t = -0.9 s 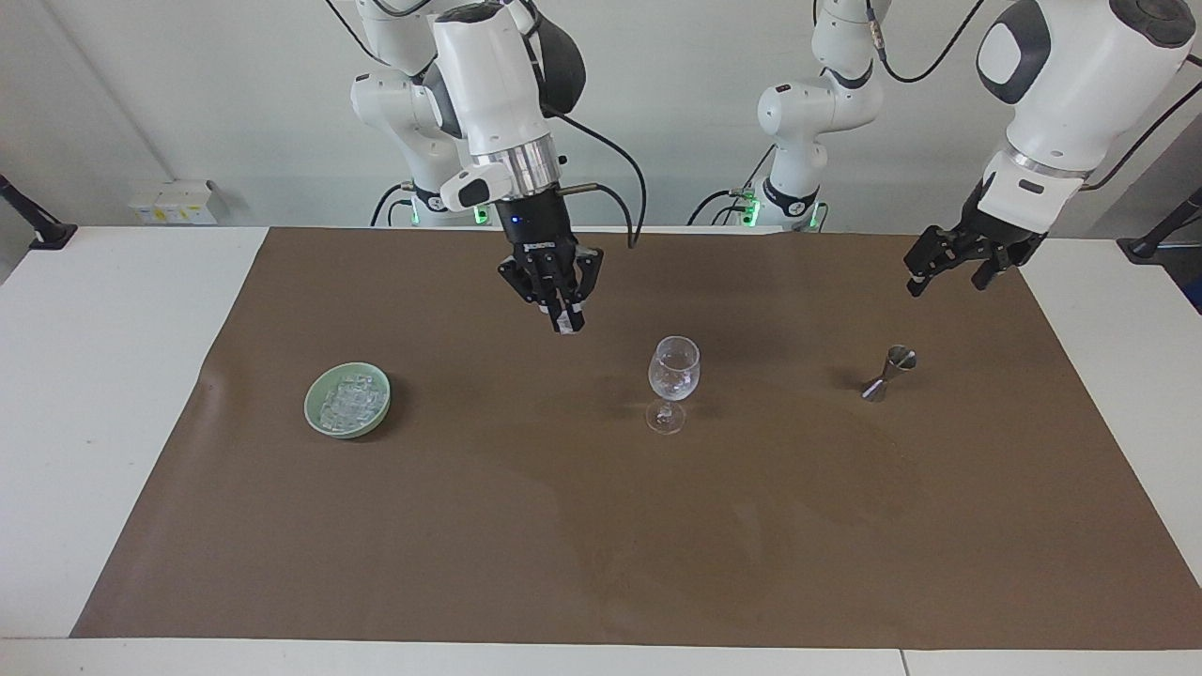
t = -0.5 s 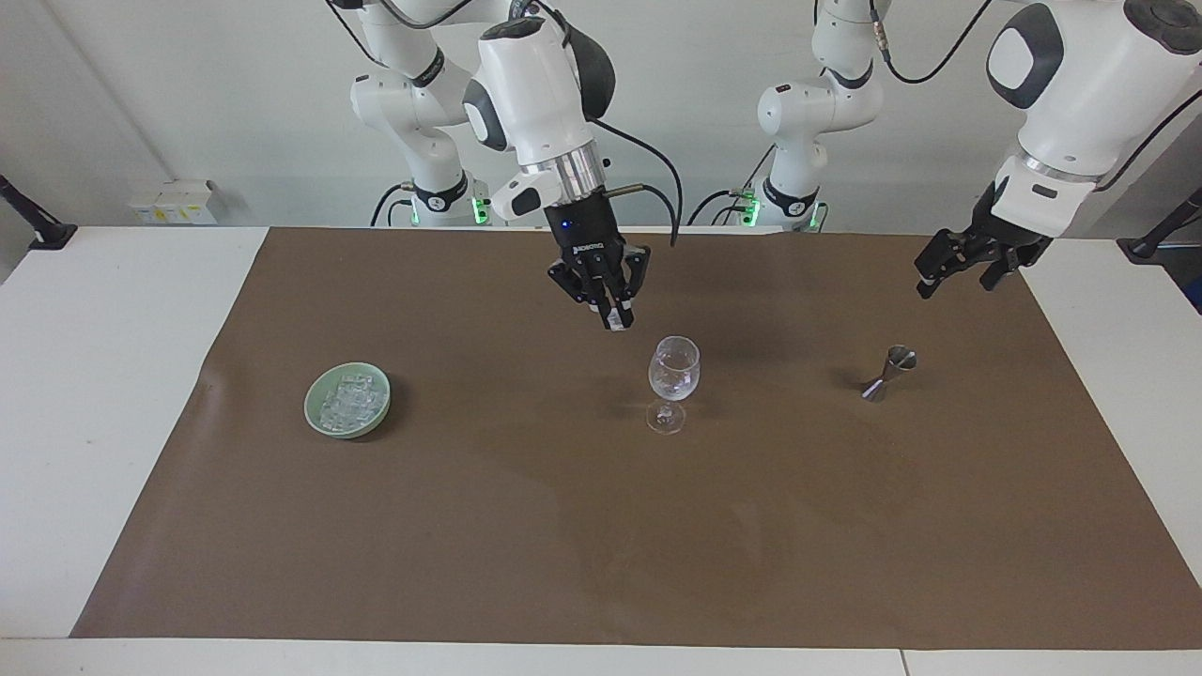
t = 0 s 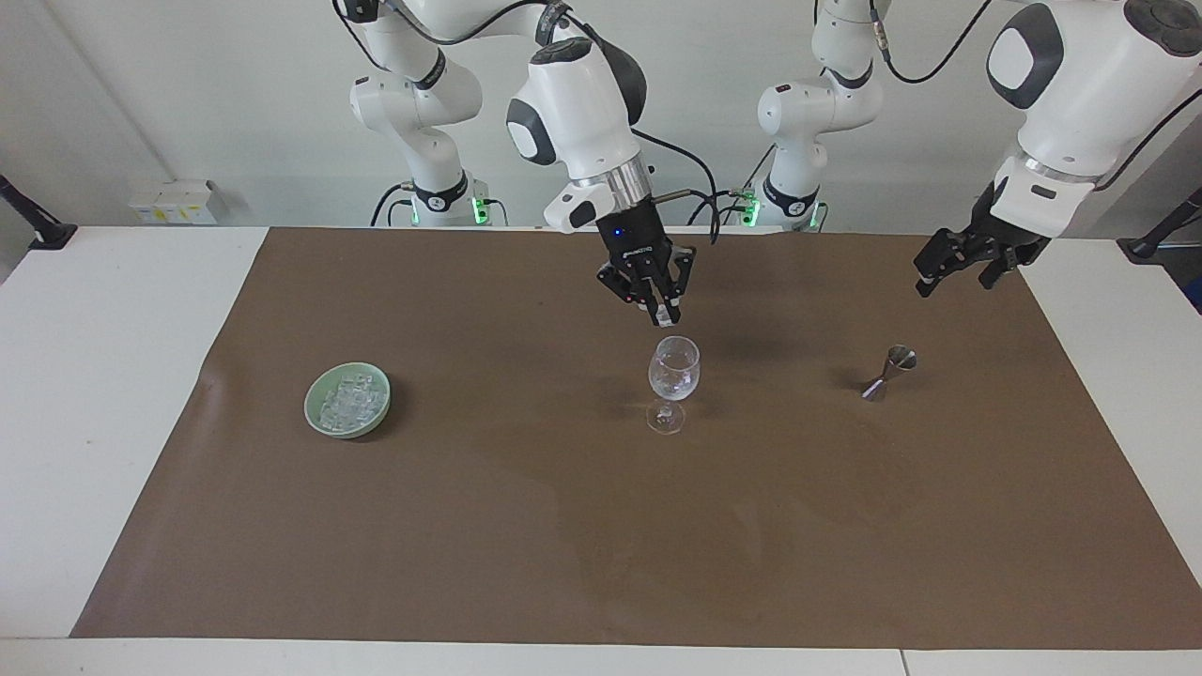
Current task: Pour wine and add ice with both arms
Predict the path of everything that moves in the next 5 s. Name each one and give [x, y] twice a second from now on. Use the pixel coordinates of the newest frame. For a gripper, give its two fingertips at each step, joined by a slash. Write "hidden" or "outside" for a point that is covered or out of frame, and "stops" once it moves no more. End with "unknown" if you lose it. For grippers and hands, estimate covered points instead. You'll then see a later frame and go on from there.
clear ice cube: [663, 317] [665, 328] [670, 345] [674, 347] [676, 348] [677, 357] [673, 378] stops
robot's left gripper: [926, 292]/[984, 284] [937, 290]/[994, 282] [960, 287]/[1018, 278] stops
robot's right gripper: [659, 323]/[674, 321] [661, 336]/[675, 334] [666, 352]/[680, 351] [671, 352]/[685, 351] [674, 354]/[688, 352] [673, 354]/[689, 353] [663, 354]/[699, 350] [623, 363]/[686, 358] [504, 367]/[566, 376] [408, 351]/[472, 366] [345, 311]/[410, 327]

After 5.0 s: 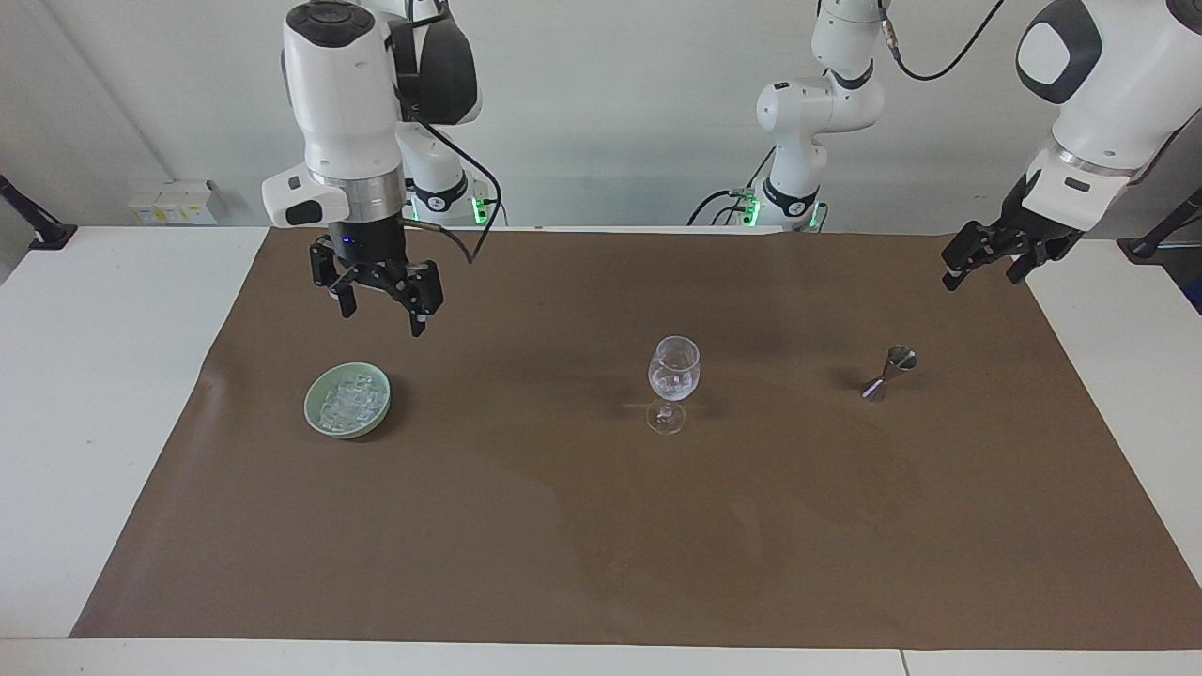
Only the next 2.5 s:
robot's right gripper: [350, 313]/[414, 331] [293, 284]/[360, 297] [254, 245]/[321, 255] [234, 230]/[301, 239] [244, 219]/[310, 227] [248, 221]/[315, 227]

